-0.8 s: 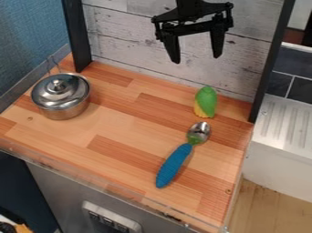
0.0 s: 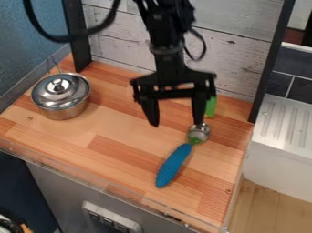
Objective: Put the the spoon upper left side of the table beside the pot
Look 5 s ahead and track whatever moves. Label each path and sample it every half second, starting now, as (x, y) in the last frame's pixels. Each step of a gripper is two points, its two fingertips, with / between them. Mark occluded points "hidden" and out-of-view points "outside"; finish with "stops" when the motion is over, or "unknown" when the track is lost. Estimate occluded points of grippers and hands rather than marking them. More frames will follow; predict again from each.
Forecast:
spoon with blue handle: (182, 154) (182, 154) (182, 154) (184, 157) (179, 145) (163, 111) (146, 77) (138, 80) (131, 83) stops
black robot gripper: (156, 126)/(198, 125) (163, 154)/(204, 161) (153, 166)/(193, 177) (161, 172)/(190, 179) (163, 163)/(185, 165) (156, 130)/(175, 125) (148, 98)/(165, 86) (145, 98)/(158, 86) (142, 98)/(152, 87) (140, 101)/(153, 83) (141, 98)/(156, 77)

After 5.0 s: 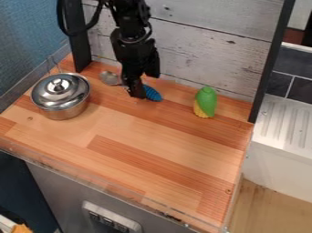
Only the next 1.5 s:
black robot gripper: (141, 98)/(156, 77) (142, 86)/(158, 63) (142, 78)/(158, 54) (142, 78)/(158, 54)

